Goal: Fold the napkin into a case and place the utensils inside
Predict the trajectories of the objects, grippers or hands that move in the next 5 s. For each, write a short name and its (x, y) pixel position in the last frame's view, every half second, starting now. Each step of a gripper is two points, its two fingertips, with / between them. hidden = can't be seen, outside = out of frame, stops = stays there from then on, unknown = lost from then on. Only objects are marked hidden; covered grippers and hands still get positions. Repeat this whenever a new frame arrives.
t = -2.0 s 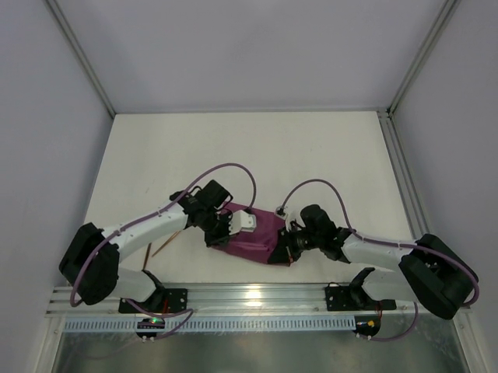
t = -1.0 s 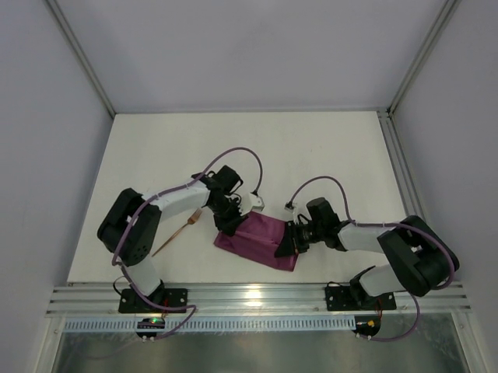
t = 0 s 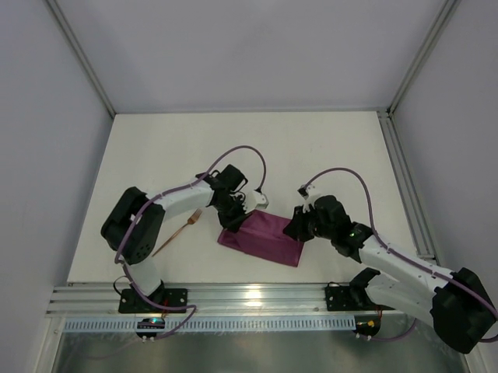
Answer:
purple cloth napkin: (262, 238) (270, 240) (273, 236) (272, 236) (272, 235) (271, 233) (271, 232) (270, 233) (270, 234) (269, 238) (275, 245)
robot's left gripper: (237, 231)/(237, 232) (245, 234)/(245, 235) (248, 239)/(248, 240) (245, 239)/(245, 240) (245, 236)/(247, 240) (239, 220)/(244, 231) (238, 197)/(248, 210) (245, 214)/(249, 221) (244, 222)/(244, 222) (252, 237)/(252, 237) (259, 256)/(259, 256)
robot's right gripper: (284, 231)/(285, 231) (282, 226)/(285, 226) (284, 225)/(285, 225) (283, 220)/(285, 219) (282, 240)/(282, 240) (284, 239)/(284, 239) stops

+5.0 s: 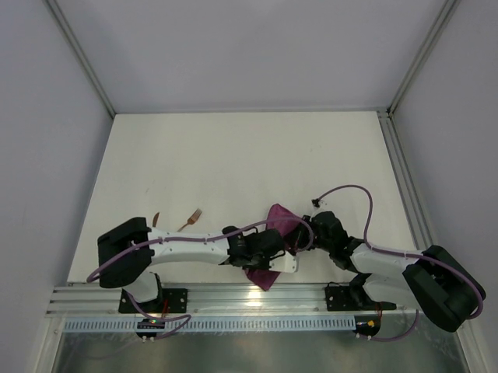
purple cloth napkin: (275, 246) (274, 241) (271, 233) (268, 228) (268, 228) (270, 232) (271, 230) (274, 233) stops
robot's left gripper: (256, 257)/(256, 257) (258, 244)/(258, 244) (244, 214)/(244, 214) (245, 216)/(245, 216) (246, 216)/(246, 216) (247, 213)/(247, 213) (248, 215)/(248, 215) (248, 244)/(248, 244) (249, 243)/(249, 243) (248, 242)/(248, 242) (247, 239)/(247, 239)
robot's right gripper: (285, 237)/(285, 237) (285, 236)/(285, 236) (281, 236)/(281, 236) (281, 239)/(281, 239) (282, 233)/(282, 233) (276, 217)/(276, 217) (275, 223)/(275, 223) (276, 223)/(276, 223) (292, 216)/(294, 217) (279, 199)/(280, 199) (289, 219)/(289, 219)

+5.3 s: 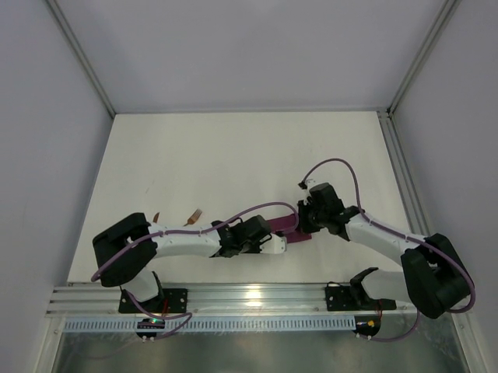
robot's left gripper: (247, 238)/(247, 238) (247, 239)/(247, 239) (248, 240)/(248, 240) (248, 232)/(248, 232) (249, 230)/(249, 230) (250, 231)/(250, 231) (248, 240)/(248, 242) (251, 238)/(250, 245) (242, 234)/(240, 247) (248, 231)/(243, 245) (248, 237)/(246, 242)
robot's right gripper: (295, 227)/(295, 227) (295, 220)/(303, 219) (296, 217)/(309, 218) (306, 224)/(306, 224) (297, 208)/(307, 206) (270, 218)/(272, 217) (268, 234)/(268, 234) stops

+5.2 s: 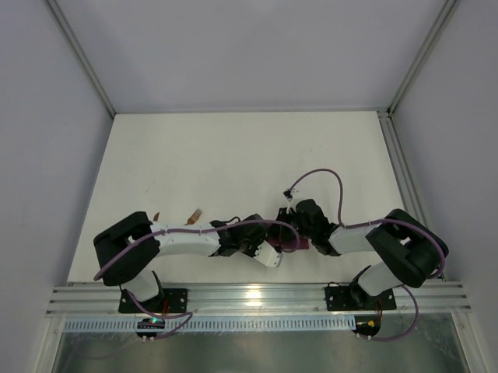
purple cloth napkin: (272, 236) (272, 236) (271, 237) (270, 237) (270, 237) (270, 237) (268, 237) (265, 238) stops
robot's left gripper: (249, 236)/(248, 237) (246, 237)/(245, 240) (245, 236)/(245, 237) (246, 236)/(243, 249) (249, 240)/(248, 246) (247, 242)/(244, 252) (246, 241)/(246, 243) (245, 231)/(245, 231) stops
robot's right gripper: (266, 232)/(266, 232) (266, 233)/(266, 233) (266, 234)/(266, 234) (265, 234)/(265, 234) (265, 235)/(265, 235) (265, 234)/(265, 234) (265, 235)/(265, 235) (263, 235)/(265, 234) (252, 238)/(257, 234) (247, 238)/(252, 234) (245, 236)/(251, 233)

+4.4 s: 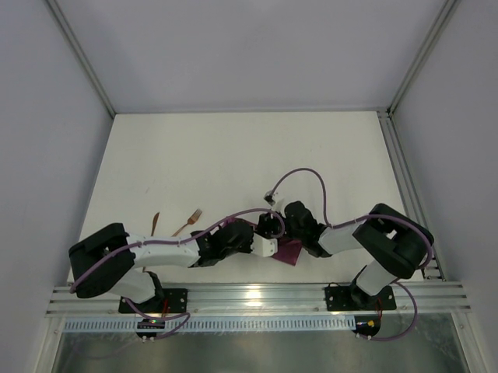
robot's left gripper: (246, 230)/(246, 230) (246, 229)/(246, 229) (245, 229)/(245, 229) (244, 230)/(244, 230) (245, 227)/(245, 232) (236, 200)/(238, 206) (235, 225)/(234, 234) (236, 226)/(233, 237) (236, 220)/(234, 232) (239, 223)/(237, 230) (239, 223)/(239, 223)
robot's right gripper: (246, 238)/(252, 234) (246, 236)/(251, 233) (245, 236)/(247, 235) (246, 235)/(246, 235) stops

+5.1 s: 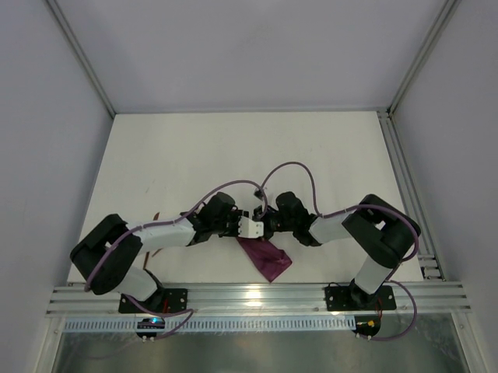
purple cloth napkin: (261, 249) (263, 249) (264, 250) (265, 249) (266, 249) (266, 250) (267, 250) (269, 242) (270, 234) (266, 231) (264, 231)
robot's left gripper: (239, 219)/(238, 227) (232, 212)/(228, 227) (232, 224)/(228, 237) (235, 225)/(229, 238) (238, 214)/(234, 226) (239, 221)/(233, 234) (242, 223)/(238, 233) (243, 224)/(243, 224) (242, 211)/(242, 211) (238, 215)/(238, 215) (237, 216)/(237, 216)
robot's right gripper: (243, 235)/(243, 235) (246, 240)/(246, 240) (246, 243)/(246, 243) (247, 243)/(247, 243) (247, 243)/(247, 243) (247, 243)/(247, 242) (248, 241)/(248, 241) (249, 236)/(249, 236) (251, 229)/(255, 224) (247, 222)/(256, 215) (237, 225)/(246, 218)

